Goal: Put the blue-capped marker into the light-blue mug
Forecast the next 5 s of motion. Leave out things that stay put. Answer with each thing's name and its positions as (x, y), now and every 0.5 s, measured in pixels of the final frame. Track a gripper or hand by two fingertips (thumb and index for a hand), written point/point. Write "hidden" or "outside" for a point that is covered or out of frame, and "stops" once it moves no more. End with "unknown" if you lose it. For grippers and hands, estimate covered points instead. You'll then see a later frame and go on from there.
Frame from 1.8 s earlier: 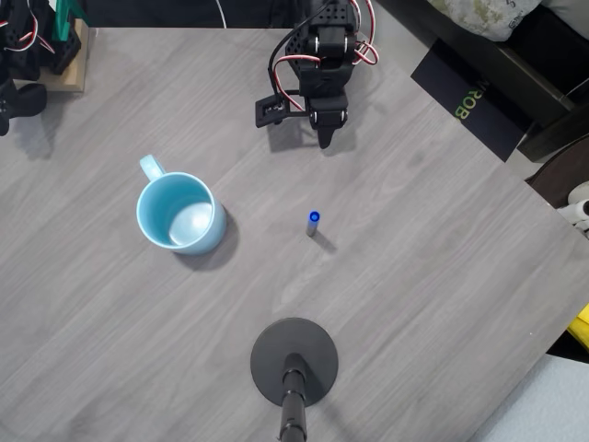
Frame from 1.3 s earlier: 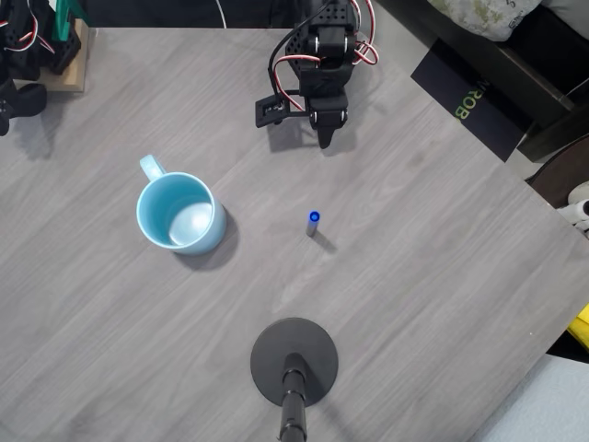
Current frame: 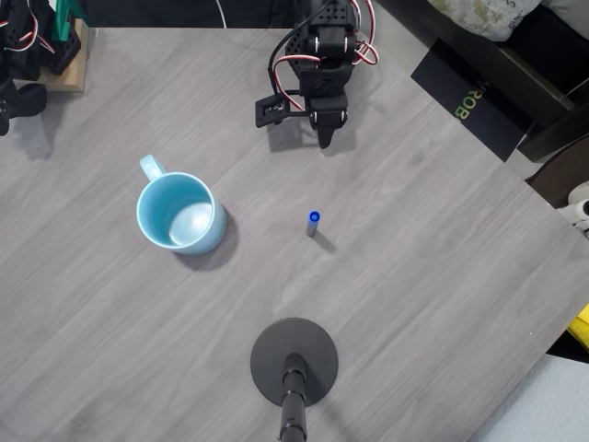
gripper: (321, 148)/(321, 148) (321, 148)/(321, 148) (321, 148)/(321, 148) (321, 148)/(321, 148) (321, 148)/(321, 148) (324, 148)/(324, 148) (324, 149)/(324, 149) (284, 167)/(287, 168) (279, 157)/(320, 168) (281, 206)/(322, 214) (301, 218)/(339, 222)

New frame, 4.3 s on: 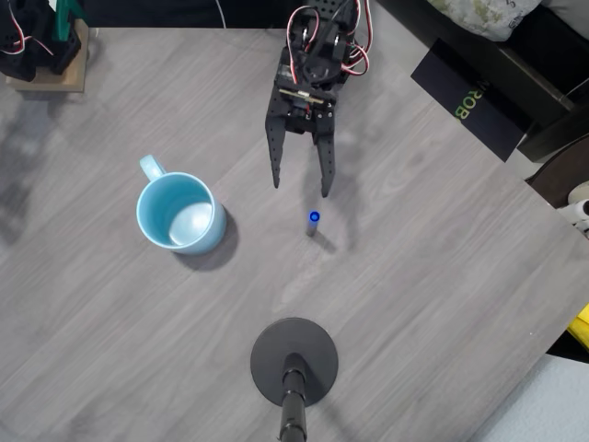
blue-capped marker: (313, 224) (313, 224) (313, 224) (313, 224) (313, 224) (313, 224) (315, 223) (315, 220) (310, 208) (287, 185) (258, 161)
gripper: (276, 187)/(318, 197) (294, 216)/(333, 221) (298, 226)/(335, 230) (296, 238)/(330, 242) (303, 230)/(335, 233) (302, 237)/(333, 240) (306, 242)/(319, 243) (306, 239)/(311, 240) (296, 236)/(302, 237) (283, 221)/(288, 222) (245, 205)/(250, 207)

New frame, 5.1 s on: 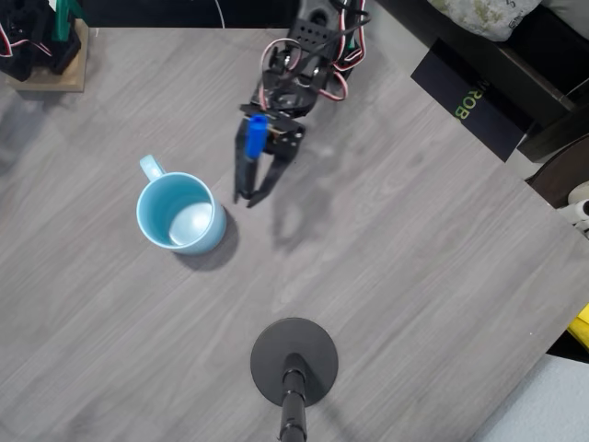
blue-capped marker: (252, 157) (216, 161) (180, 165) (180, 186) (180, 221) stops
human hand: outside outside outside outside outside outside outside outside (42, 110)/(18, 136) (38, 94)/(28, 125) outside
gripper: (236, 203)/(242, 205) (196, 201)/(202, 204) (176, 202)/(180, 206) (169, 201)/(174, 204) (166, 200)/(192, 221) (196, 199)/(199, 201) (278, 197)/(278, 197) (327, 177)/(327, 177) (330, 165)/(330, 165) (328, 157)/(328, 157) (327, 148)/(327, 148)

